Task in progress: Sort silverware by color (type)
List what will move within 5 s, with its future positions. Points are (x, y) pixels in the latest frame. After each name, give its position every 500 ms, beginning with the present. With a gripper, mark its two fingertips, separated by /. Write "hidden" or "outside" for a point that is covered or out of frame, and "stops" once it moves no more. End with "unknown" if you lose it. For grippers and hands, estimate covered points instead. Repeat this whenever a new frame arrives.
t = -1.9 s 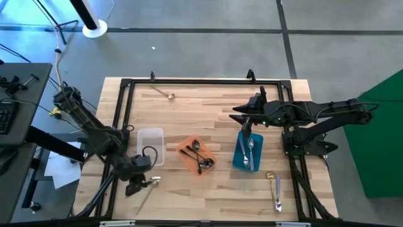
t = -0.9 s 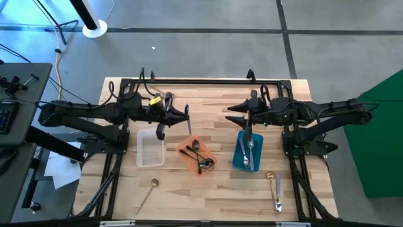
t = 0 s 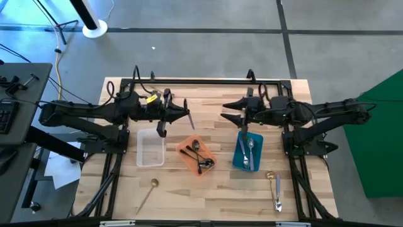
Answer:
silver spoon with lavender handle: (189, 114) (202, 110) (203, 108) (203, 108) (204, 108) (205, 107) (205, 107) (205, 107) (208, 106) (224, 105) (242, 105)
robot's left gripper: (190, 111)/(190, 111) (204, 108)/(204, 108) (204, 106)/(204, 106) (204, 106)/(204, 106) (207, 107)/(207, 107) (206, 106)/(206, 106) (206, 106)/(206, 106) (205, 106)/(206, 107) (205, 105)/(206, 112) (184, 101)/(185, 108) (171, 96)/(172, 103)
robot's right gripper: (221, 114)/(223, 106) (201, 119)/(203, 112) (203, 113)/(206, 106) (201, 111)/(204, 105) (201, 111)/(203, 104) (201, 110)/(204, 105) (202, 107)/(203, 106) (202, 108)/(203, 107) (202, 108)/(203, 107) (220, 102)/(220, 101) (241, 106)/(241, 105)

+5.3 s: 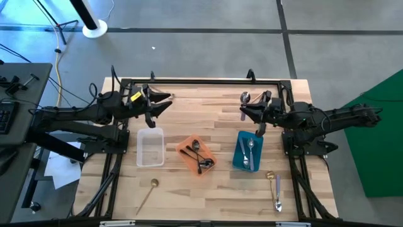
silver spoon with lavender handle: (244, 105) (244, 106) (244, 107) (244, 107) (242, 131) (251, 151) (250, 152) stops
robot's right gripper: (240, 107)/(241, 106) (240, 108)/(240, 107) (240, 109)/(240, 108) (240, 109)/(240, 108) (241, 138)/(241, 137) (249, 151)/(249, 150) (248, 150)/(249, 150) (246, 149)/(247, 149) (246, 151)/(247, 151) stops

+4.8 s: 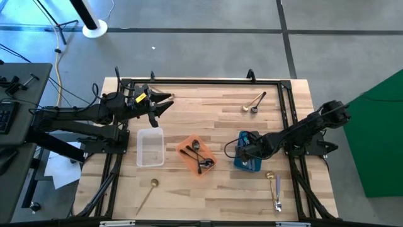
robot's right gripper: (246, 152)/(249, 152) (245, 153)/(249, 152) (245, 153)/(250, 153) (248, 149)/(253, 146) (260, 130)/(263, 128) (236, 120)/(237, 116) (231, 113)/(233, 108) stops

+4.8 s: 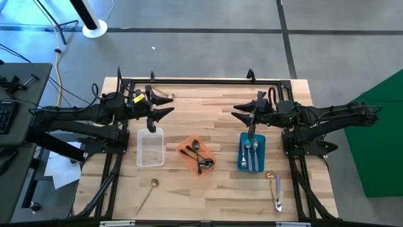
robot's right gripper: (232, 112)/(233, 107) (232, 112)/(233, 107) (234, 134)/(235, 132) (267, 174)/(271, 174) (281, 189)/(285, 187) (276, 194)/(280, 192) (277, 187)/(281, 185) (279, 184)/(283, 182) (279, 182)/(283, 181) (280, 181)/(281, 180) (282, 178)/(282, 178)

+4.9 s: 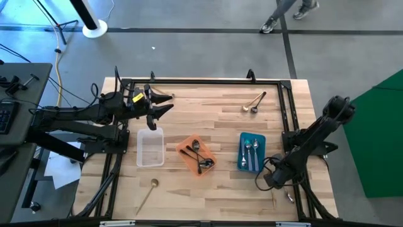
robot's right gripper: (281, 178)/(282, 178) (281, 176)/(281, 176) (281, 176)/(281, 176) (280, 177)/(280, 177) (280, 176)/(280, 176) (277, 181)/(277, 181) (275, 191)/(280, 190) (277, 189)/(283, 187) (276, 188)/(281, 185) (277, 192)/(281, 188) (278, 190)/(280, 189)

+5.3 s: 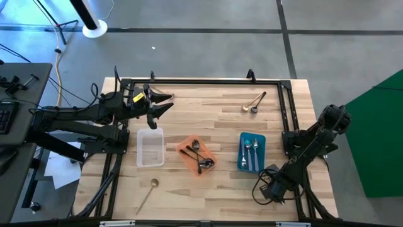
silver spoon with lavender handle: (276, 188) hidden hidden hidden (281, 196) (252, 161) (222, 125) (219, 117) stops
robot's left gripper: (172, 96)/(174, 103) (172, 96)/(174, 103) (172, 96)/(174, 103) (172, 96)/(174, 103) (172, 96)/(174, 103) (171, 94)/(172, 101) (173, 96)/(173, 102) (183, 107)/(183, 115) (183, 111)/(183, 113) (183, 111)/(183, 111) (184, 110)/(184, 110)
robot's right gripper: (278, 190)/(279, 189) (279, 190)/(279, 190) (277, 190)/(277, 190) (277, 192)/(277, 192) (281, 196)/(281, 196) (248, 171)/(248, 171) (222, 131)/(222, 131) (218, 119)/(218, 119) stops

